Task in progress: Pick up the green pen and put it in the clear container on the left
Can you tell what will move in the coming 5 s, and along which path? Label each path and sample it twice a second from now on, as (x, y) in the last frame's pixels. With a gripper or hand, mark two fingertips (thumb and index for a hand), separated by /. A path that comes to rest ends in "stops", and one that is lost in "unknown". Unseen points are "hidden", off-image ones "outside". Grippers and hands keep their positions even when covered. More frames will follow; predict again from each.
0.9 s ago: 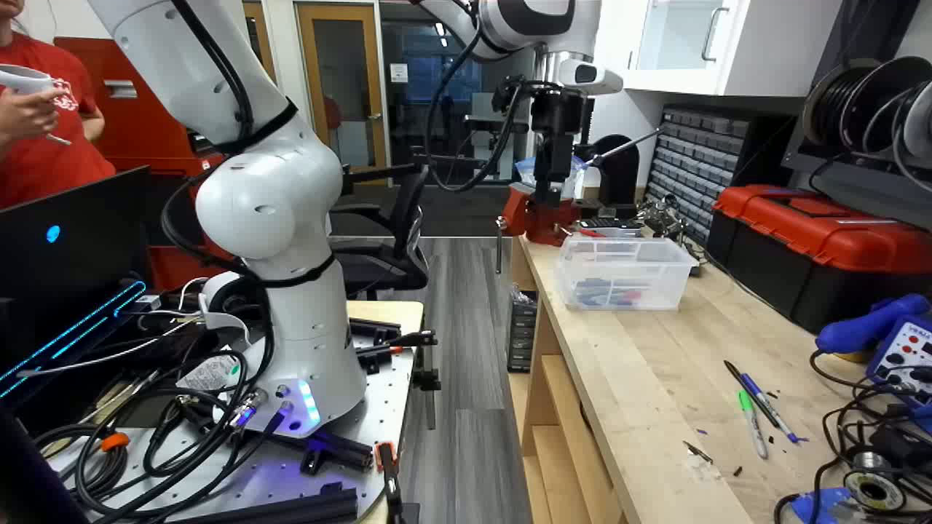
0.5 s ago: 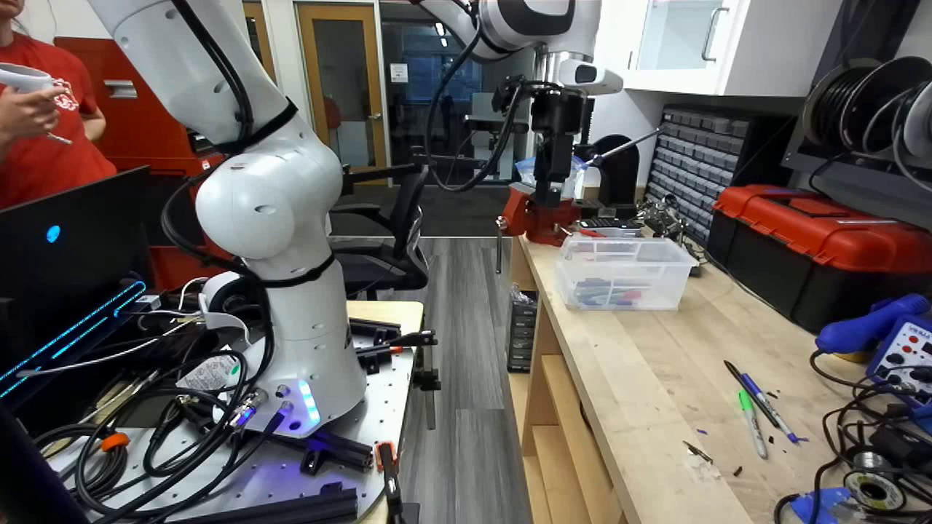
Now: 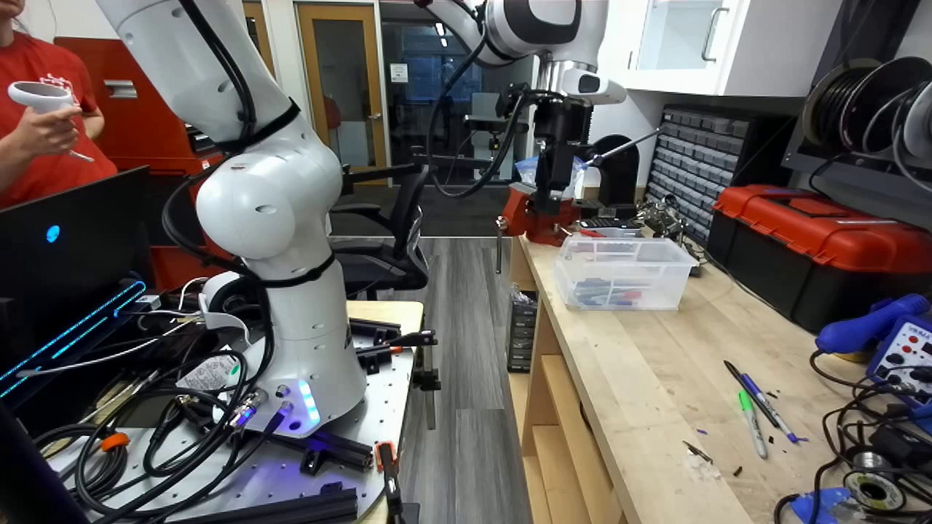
white VR controller: (45, 106) (62, 129) (51, 142) (39, 153) (53, 126) (70, 96) (49, 89) (15, 95) (19, 113) (16, 122) (18, 135)
human hand: (36, 108)/(80, 109) (51, 136)/(92, 132) (44, 143)/(76, 151) (36, 148)/(58, 169) (51, 123)/(81, 137) (68, 96)/(108, 101) (44, 88)/(85, 87) (7, 91)/(43, 86) (12, 109)/(45, 104) (7, 119)/(38, 116) (7, 131)/(40, 126)
gripper: (553, 215)/(543, 210) (579, 243)/(573, 236) (634, 277)/(632, 270) (677, 299)/(688, 294) (687, 316)/(712, 316) (687, 316)/(713, 316) (685, 341)/(723, 344) (708, 367)/(759, 375) (724, 385)/(784, 395) (727, 403)/(792, 415) (730, 420)/(798, 436)

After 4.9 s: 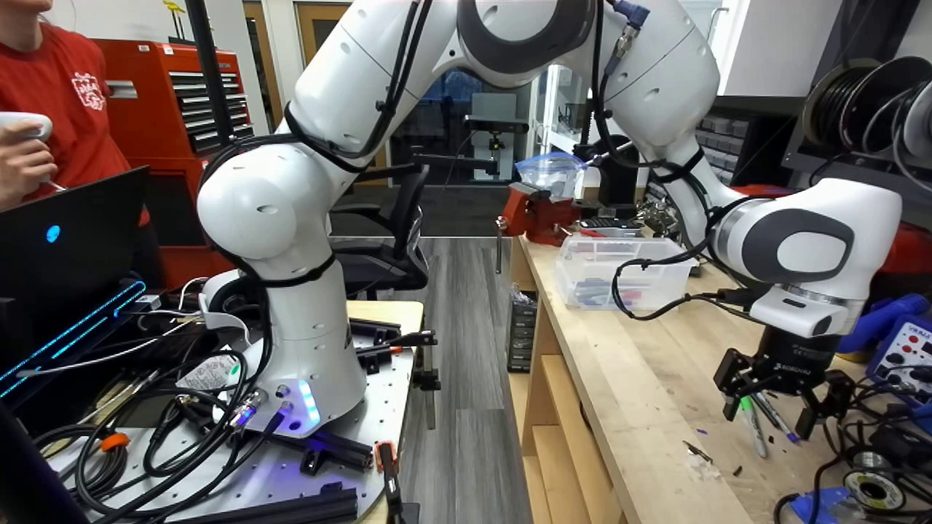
green pen: (753, 424) (753, 424) (757, 423) (768, 418) (776, 397) (755, 323) (718, 279) (690, 251) (666, 235) (643, 231) (629, 288)
black pen: (751, 394) (751, 394) (753, 395) (767, 396) (775, 397) stops
blue pen: (770, 408) (770, 408) (772, 408) (784, 409) stops
white VR controller: (19, 135) (12, 133) (1, 116) (0, 91) (3, 55) (47, 45) (92, 44) (124, 43) (137, 49) (143, 61) (139, 60)
human hand: (7, 131)/(41, 127) (5, 128)/(34, 125) (1, 112)/(15, 110) (0, 91)/(10, 92) (4, 54)/(25, 49) (54, 48)/(98, 42) (93, 47)/(130, 40) (121, 47)/(153, 37) (135, 53)/(162, 40) (144, 67)/(168, 52) (138, 65)/(159, 45)
gripper: (731, 419)/(798, 434) (728, 430)/(787, 447) (755, 438)/(783, 446) (768, 441)/(777, 443) (781, 404)/(790, 406) (766, 340)/(773, 340) (729, 288)/(735, 287) (708, 262)/(712, 260) (686, 244)/(688, 241) (662, 237)/(662, 234) (642, 244)/(641, 239)

